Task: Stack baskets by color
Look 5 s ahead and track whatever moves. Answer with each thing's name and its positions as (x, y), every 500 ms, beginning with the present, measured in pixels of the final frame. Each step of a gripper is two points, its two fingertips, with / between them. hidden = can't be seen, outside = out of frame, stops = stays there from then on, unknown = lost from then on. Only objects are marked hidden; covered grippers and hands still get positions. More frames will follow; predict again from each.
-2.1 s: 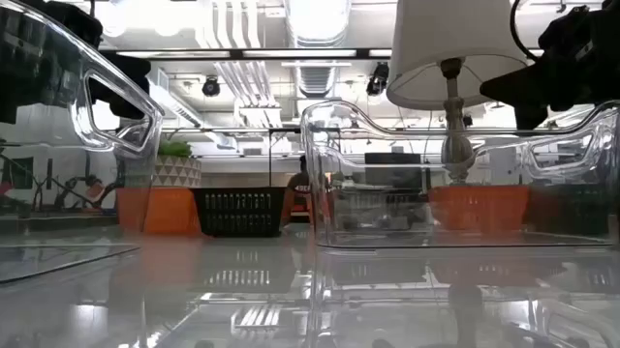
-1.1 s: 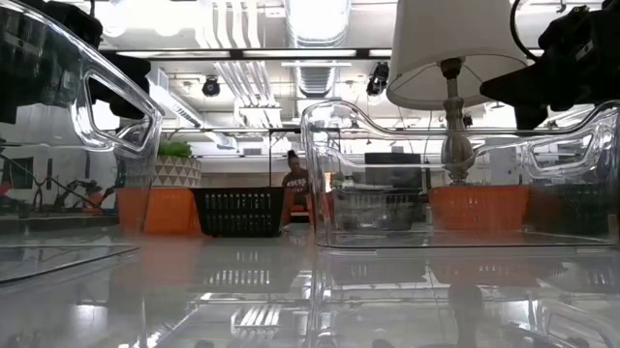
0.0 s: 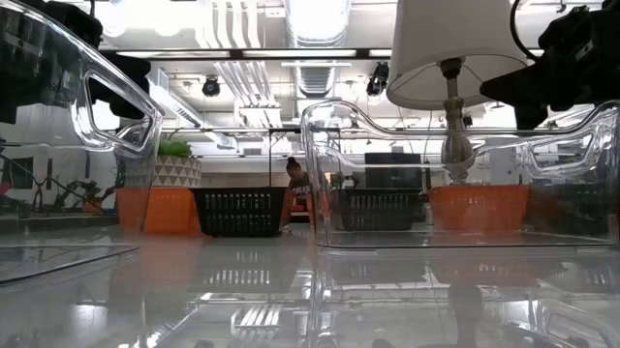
left gripper: (148, 68)/(141, 116) (148, 68)/(141, 116) (147, 66)/(141, 110) (143, 62)/(139, 95) (139, 58)/(138, 79) (142, 61)/(139, 82) (144, 43)/(138, 58) (148, 36)/(141, 49) (156, 44)/(149, 59) stops
right gripper: (480, 89)/(526, 129) (480, 89)/(505, 107) (480, 82)/(497, 96) (481, 63)/(509, 99) (482, 44)/(520, 102) (480, 39)/(514, 100) (486, 14)/(505, 61) (472, 9)/(496, 26) (437, 24)/(476, 5) (426, 21)/(450, 20) (413, 27)/(438, 51)

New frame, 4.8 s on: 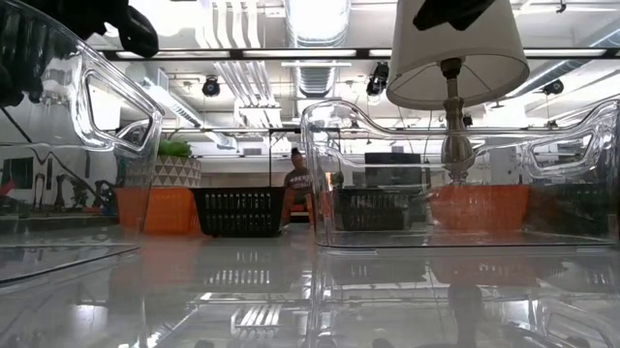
clear plastic bin: (463, 180) (463, 180) (463, 180) (463, 180) (455, 160) (447, 141) (430, 110) (363, 41) (315, 24) (307, 22) (325, 29)
left gripper: (156, 43)/(149, 57) (158, 43)/(151, 57) (155, 40)/(148, 53) (156, 41)/(149, 54) (156, 40)/(149, 53) (155, 39)/(149, 51) (153, 36)/(147, 48) (128, 15)/(122, 25) outside outside outside
right gripper: (417, 27)/(459, 29) (408, 27)/(407, 84) (419, 29)/(423, 88) (457, 142)/(489, 134) (453, 136)/(476, 132) (449, 129)/(463, 130) (432, 103)/(439, 108) outside outside outside outside

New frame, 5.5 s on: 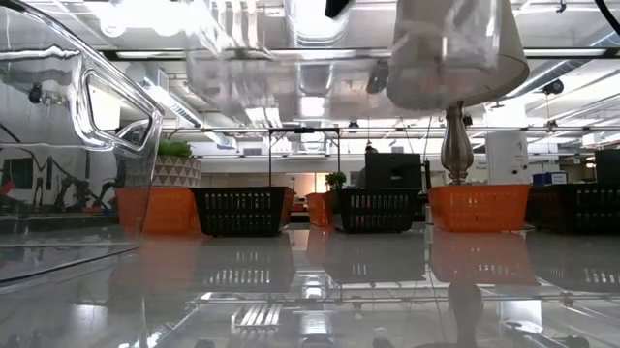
clear plastic bin: (344, 37) (354, 124) (368, 175) stops
left gripper: outside (177, 2)/(168, 10) (186, 1)/(176, 7) (205, 1)/(197, 6) outside outside (381, 97)/(371, 109) (417, 121)/(393, 138) (420, 122)/(397, 141) (389, 49)/(372, 76) (283, 1)/(273, 7)
right gripper: (326, 14)/(332, 17) (354, 134)/(362, 138) (368, 181)/(381, 184) (365, 126)/(389, 130) (435, 0)/(442, 3) outside outside outside outside (520, 13)/(527, 22) (496, 66)/(509, 85)

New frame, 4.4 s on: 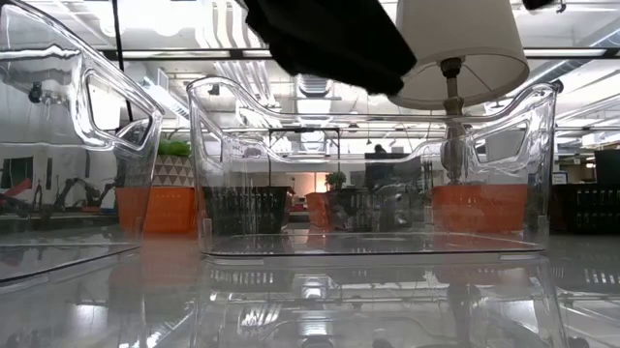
clear plastic bin: (372, 177) (372, 177) (372, 177) (374, 168) (376, 142) (350, 63) (267, 28) (159, 26) (91, 31) (87, 33) (83, 34)
left gripper: (416, 61)/(397, 93) (283, 1)/(273, 7) outside outside outside outside outside outside outside outside outside
right gripper: (524, 2)/(530, 9) (504, 55)/(515, 76) (465, 110)/(484, 122) (457, 138)/(470, 144) (448, 143)/(456, 147) (421, 69)/(430, 75) (358, 30)/(366, 35) (258, 26)/(265, 31) (185, 30)/(193, 34) (183, 29)/(190, 34) (178, 28)/(185, 33)

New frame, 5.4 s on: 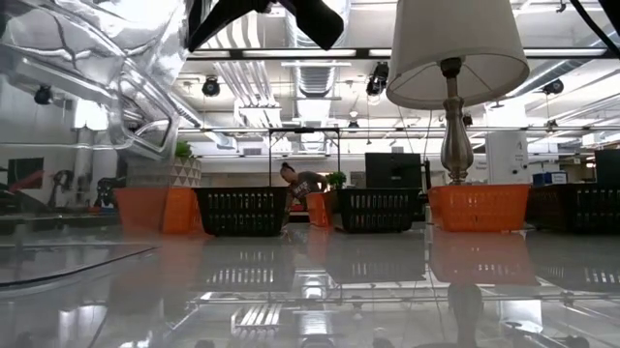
clear plastic bin: (87, 46) (89, 46) (92, 46) (90, 46) (92, 46) (99, 59) (102, 77) stops
clear plastic bin: (71, 155) (75, 155) (77, 155) (79, 154) (85, 153) (93, 153) stops
right gripper: (184, 45)/(191, 50) (184, 46)/(191, 51) (184, 44)/(191, 49) (181, 44)/(188, 49) (175, 40)/(191, 46) (179, 22)/(209, 29) outside outside outside outside outside

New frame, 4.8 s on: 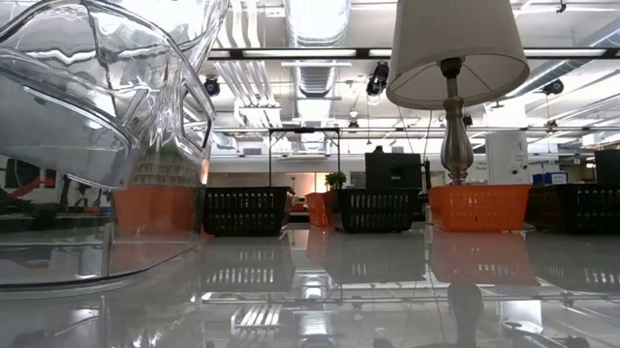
clear plastic bin: (102, 77) (102, 77) (103, 75) (103, 50) (103, 46) (97, 85) (95, 97) (94, 109) (93, 118) stops
right gripper: outside outside outside outside outside outside outside outside (459, 2)/(463, 11) (436, 3)/(439, 12) (422, 3)/(425, 13)

